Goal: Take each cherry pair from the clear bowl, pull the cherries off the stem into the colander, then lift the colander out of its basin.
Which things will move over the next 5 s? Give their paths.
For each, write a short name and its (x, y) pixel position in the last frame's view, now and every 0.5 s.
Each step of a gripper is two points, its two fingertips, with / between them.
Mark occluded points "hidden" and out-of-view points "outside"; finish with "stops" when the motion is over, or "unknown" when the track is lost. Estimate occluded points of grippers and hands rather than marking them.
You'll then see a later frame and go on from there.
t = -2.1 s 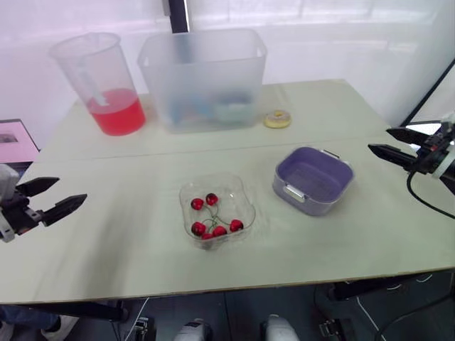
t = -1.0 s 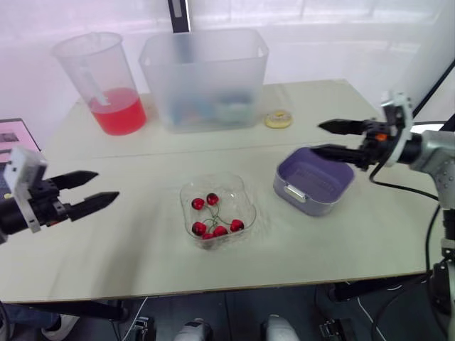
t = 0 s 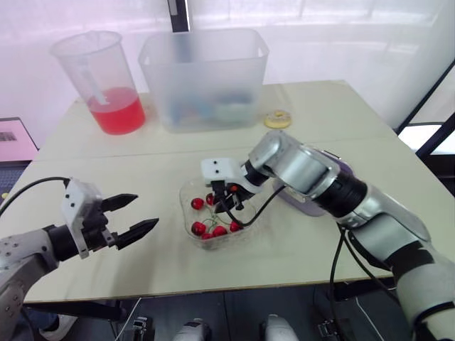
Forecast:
red cherry: (237, 226) (237, 226) (232, 224) (225, 221) (226, 221) (226, 220) (223, 206) (215, 172) (205, 146) (195, 137) (199, 141)
red cherry: (220, 232) (220, 232) (217, 232) (212, 232) (212, 231) (212, 231) (208, 217) (197, 181) (186, 155) (177, 145) (181, 150)
red cherry: (198, 229) (198, 229) (197, 224) (195, 218) stops
red cherry: (207, 239) (207, 239) (205, 236) (201, 233) (199, 232) stops
green cherry stem: (217, 222) (217, 222) (214, 221) (209, 220) (210, 220) (210, 219) (205, 203) (195, 165) (185, 138) (178, 132) (181, 137)
left gripper: (139, 196)/(159, 219) (142, 196)/(163, 218) (144, 194)/(165, 216) (145, 193)/(166, 214) (146, 189)/(167, 211) (149, 189)/(169, 211) (148, 177)/(169, 197) (144, 150)/(166, 163) (153, 126)/(175, 133) (177, 113)/(194, 116) (187, 125)/(193, 127)
right gripper: (213, 193)/(215, 212) (224, 212)/(230, 228) (227, 216)/(234, 228) (229, 216)/(235, 223) (223, 212)/(228, 225) (220, 215)/(224, 230) (219, 201)/(221, 215) (212, 165)/(210, 180) (201, 139)/(199, 154) (191, 129)/(189, 143) (194, 132)/(193, 146)

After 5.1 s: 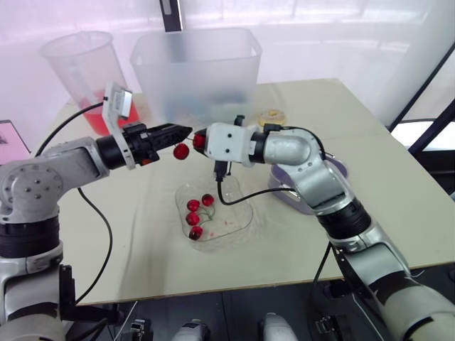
red cherry: (200, 142) (207, 149) (213, 156) (223, 164) (231, 173) (237, 177) (267, 169) (287, 173) (301, 192) hidden hidden
red cherry: (181, 151) (187, 156) (192, 160) (201, 167) (209, 172) (210, 171) (209, 165) (207, 162) (206, 159) (212, 160) (211, 169)
green cherry stem: (181, 139) (188, 142) (194, 146) (203, 152) (211, 157) (212, 156) (214, 150) (212, 146) (210, 143) (215, 143) (215, 148)
left gripper: (188, 128)/(193, 129) (196, 132)/(200, 134) (205, 137)/(208, 139) (215, 144)/(218, 146) (225, 149)/(227, 152) (225, 148)/(227, 151) (224, 140)/(226, 142) (220, 136)/(223, 138) (217, 132)/(220, 134) (223, 131)/(226, 133) (224, 136)/(226, 138)
right gripper: (195, 133)/(193, 147) (220, 129)/(219, 144) (246, 125)/(245, 141) (236, 145)/(237, 160) (221, 166)/(223, 180) (228, 172)/(229, 180) (260, 165)/(259, 172) (284, 146)/(279, 160) (285, 142)/(279, 164) (216, 151)/(216, 170) (204, 159)/(205, 166)

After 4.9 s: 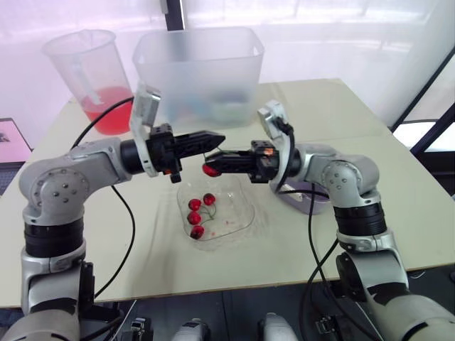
red cherry: hidden (304, 193) hidden hidden (299, 188) (296, 187) hidden hidden hidden (291, 185) (289, 184)
red cherry: (212, 168) (216, 172) (232, 194) (263, 190) (302, 163) (295, 169) (299, 169) (303, 169) hidden hidden hidden
green cherry stem: (215, 148) (219, 151) (222, 145) (220, 141) (216, 143) (195, 148) (144, 208) (117, 239) (109, 239) stops
left gripper: (223, 136)/(226, 138) (225, 139)/(228, 141) (224, 134)/(227, 136) (220, 132)/(223, 134) (216, 134)/(219, 136) (194, 139)/(197, 141) (143, 200)/(146, 202) (112, 229)/(118, 230) (118, 217)/(128, 228) (147, 202)/(160, 228) (146, 198)/(161, 226)
right gripper: (205, 158)/(206, 166) (209, 164)/(210, 170) (225, 186)/(226, 192) (256, 184)/(256, 190) (296, 158)/(294, 167) (310, 139)/(302, 161) (280, 145)/(285, 175) (265, 155)/(272, 187) (244, 167)/(253, 199) (214, 185)/(225, 217) (205, 196)/(215, 224)

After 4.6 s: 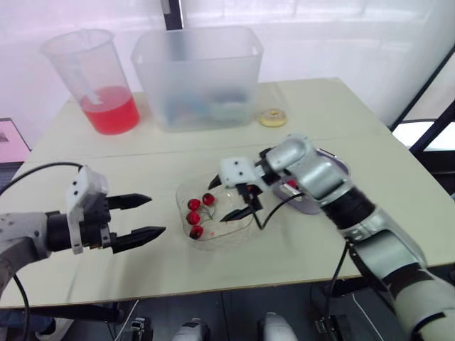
red cherry: (291, 185) (289, 183) (286, 182) (284, 180) hidden (282, 174) (287, 174) hidden hidden hidden hidden
red cherry: (193, 218) hidden hidden hidden (215, 210) (222, 207) (225, 207) stops
red cherry: (196, 232) (197, 232) (197, 232) (203, 229) (225, 220) stops
green cherry stem: (205, 218) hidden hidden hidden hidden hidden (237, 207) stops
left gripper: (152, 199)/(166, 228) (145, 198)/(160, 225) (138, 197)/(154, 223) (134, 196)/(151, 221) (140, 194)/(157, 219) (145, 191)/(162, 216) (154, 191)/(169, 215) (158, 195)/(173, 218) stops
right gripper: (208, 188)/(220, 221) (204, 197)/(214, 224) (200, 207)/(208, 228) (201, 213)/(208, 229) (216, 210)/(225, 221) (204, 204)/(230, 216) (210, 175)/(219, 207) (222, 185)/(216, 205) (222, 190)/(215, 206) (220, 193)/(214, 207) (220, 196)/(216, 209)

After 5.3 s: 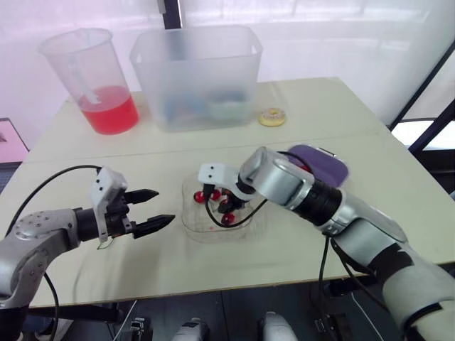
red cherry: hidden (295, 168) hidden hidden hidden (296, 166) hidden hidden (304, 170) stops
red cherry: (225, 204) (226, 202) (219, 207) (212, 211) (214, 212) (217, 214) (218, 217) (220, 216) (223, 216) (220, 201) (212, 176)
red cherry: (228, 219) (228, 219) (225, 219) (222, 219) (217, 219) (227, 219) (234, 220) (235, 218) (238, 215) (234, 197) (226, 170)
green cherry stem: (238, 206) (238, 206) hidden hidden hidden (223, 207) (223, 207) (224, 207) hidden hidden hidden
left gripper: (159, 193)/(176, 216) (162, 183)/(178, 207) (162, 184)/(178, 208) (162, 184)/(178, 209) (162, 186)/(177, 210) (164, 186)/(179, 210) (169, 188)/(184, 213) (171, 190)/(184, 220) (168, 192)/(181, 224) (169, 179)/(184, 206) (174, 157)/(190, 174)
right gripper: (223, 197)/(219, 211) (224, 197)/(223, 210) (216, 203)/(221, 213) (208, 210)/(218, 217) (198, 206)/(222, 216) (208, 182)/(225, 205) (222, 185)/(223, 214) (228, 202)/(228, 225) (234, 207)/(239, 222) (231, 192)/(238, 202) (222, 165)/(229, 175)

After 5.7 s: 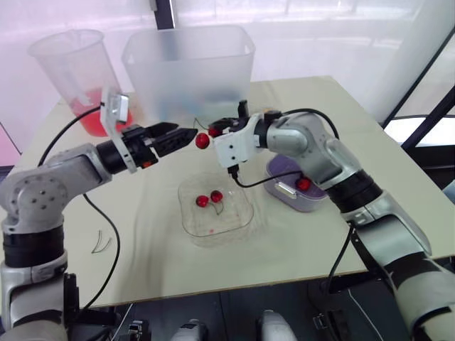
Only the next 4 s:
red cherry: (202, 141) (198, 144) (194, 147) (192, 150) (190, 153) (200, 171) (204, 176) (204, 174) (203, 172)
red cherry: (215, 131) (210, 133) (207, 135) (207, 138) (208, 143) (219, 163) (224, 167) (223, 167) (233, 175)
green cherry stem: (199, 124) (195, 128) (191, 132) (188, 136) (184, 141) (193, 158) (198, 162) (198, 160) (199, 158)
left gripper: (179, 125)/(198, 130) (190, 118)/(204, 120) (197, 119)/(203, 121) (198, 122)/(202, 123) (199, 124)/(202, 126) (211, 142)/(213, 144) (216, 146)/(219, 148) (216, 144)/(219, 146) (215, 142)/(218, 144)
right gripper: (209, 126)/(215, 137) (204, 128)/(211, 140) (201, 129)/(207, 142) (213, 123)/(214, 143) (235, 110)/(225, 146) (221, 151)/(222, 178) (216, 158)/(214, 180) (217, 162)/(213, 180) (227, 171)/(223, 185)

